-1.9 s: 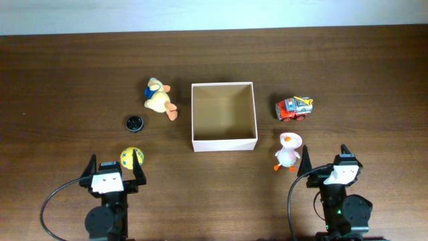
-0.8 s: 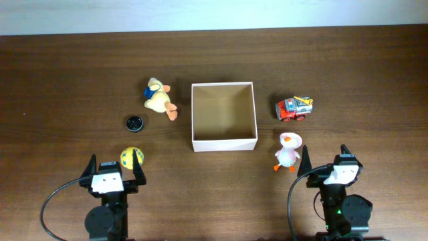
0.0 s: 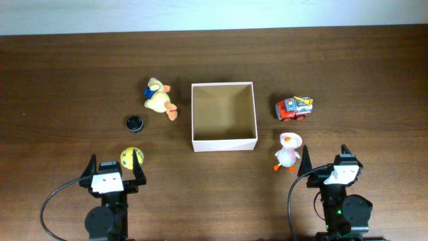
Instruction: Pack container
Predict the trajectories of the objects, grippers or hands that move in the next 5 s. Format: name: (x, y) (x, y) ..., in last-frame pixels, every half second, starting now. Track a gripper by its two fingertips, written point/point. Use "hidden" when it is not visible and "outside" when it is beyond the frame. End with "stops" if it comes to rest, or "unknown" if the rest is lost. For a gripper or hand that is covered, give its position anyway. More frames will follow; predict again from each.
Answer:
red toy fire truck: (294, 109) (294, 109) (294, 109) (294, 109) (294, 109) (294, 109) (294, 109) (294, 109) (292, 105) (290, 97) (293, 94)
robot's right gripper: (306, 147)/(342, 146) (327, 136)/(364, 143) (339, 52)/(381, 59) (309, 34)/(342, 41) (322, 60)/(343, 86) (305, 75)/(317, 104) (296, 86)/(302, 115) (295, 95)/(299, 123) (293, 96)/(296, 118) (290, 88)/(292, 104) (290, 88)/(296, 103)

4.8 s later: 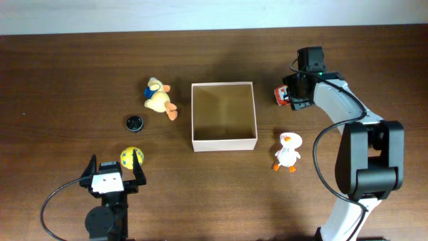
red toy fire truck: (292, 93) (293, 95) (294, 97) (294, 99) (296, 99) (297, 100) (279, 90) (257, 77) (241, 73) (234, 82) (226, 90)
robot's right gripper: (289, 85)/(294, 101) (289, 89)/(298, 103) (286, 94)/(304, 101) (282, 97)/(307, 101) (285, 96)/(306, 97) (290, 97)/(303, 98) (292, 76)/(308, 76) (253, 52)/(269, 46) (227, 85)/(237, 71) (223, 92)/(228, 76) (221, 98)/(224, 82)

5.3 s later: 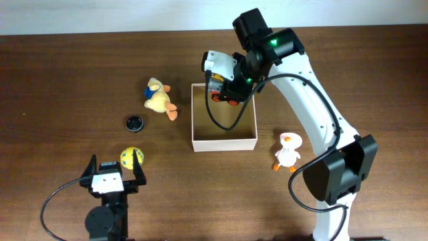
red toy fire truck: (226, 90) (225, 92) (219, 86) (222, 94) (225, 102) (227, 104) (230, 106) (230, 112) stops
robot's right gripper: (220, 98)/(223, 81) (220, 101)/(221, 83) (213, 89)/(216, 80) (215, 99)/(222, 83) (216, 110)/(223, 95) (222, 114)/(228, 98) (222, 113)/(227, 97) (222, 117)/(228, 98) (219, 114)/(227, 93) (217, 80)/(221, 74) (219, 84)/(222, 79)

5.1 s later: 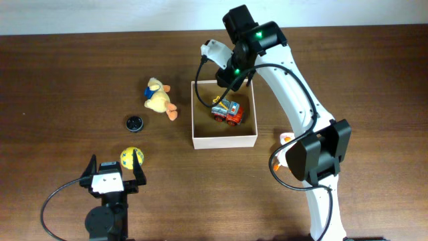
red toy fire truck: (227, 112) (227, 112) (227, 112) (227, 112) (227, 112) hidden (233, 106) (234, 102) (235, 99) stops
robot's right gripper: (219, 86)/(223, 79) (219, 99)/(231, 90) (221, 102)/(229, 98) (213, 110)/(233, 100) (215, 130)/(218, 127) (226, 126)/(227, 123) (231, 116)/(232, 113) (232, 109)/(233, 107) (230, 111)/(236, 103) (221, 81)/(234, 70) (258, 72)/(291, 64)

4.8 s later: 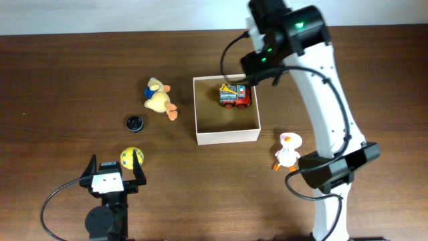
white toy duck with pink hat: (288, 151) (288, 151) (288, 151) (288, 151) (288, 151) (288, 152) (291, 129) (272, 93) (238, 96) (241, 100) (244, 105)
robot's right gripper: (250, 77)/(277, 66) (281, 65)/(320, 64) (299, 120)/(336, 128) (289, 147)/(320, 156) (284, 143)/(311, 152) (288, 151)/(294, 153) (291, 135)/(294, 136) (276, 77)/(278, 76) (236, 99)/(236, 99) (241, 102)/(242, 102) (244, 102)/(244, 102)

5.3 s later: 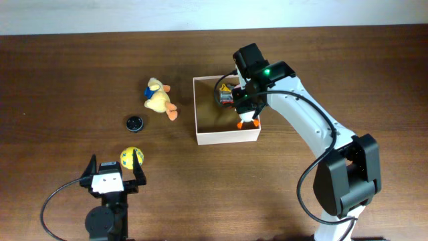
white toy duck with pink hat: (245, 107) (245, 114) (242, 117) stops
robot's right gripper: (245, 104)/(245, 104) (243, 111)/(251, 109) (241, 111)/(253, 108) (235, 108)/(236, 108) (227, 123)/(227, 123) (231, 117)/(231, 117) (217, 102)/(227, 98) (270, 57)/(304, 52) (319, 56)/(355, 57) stops

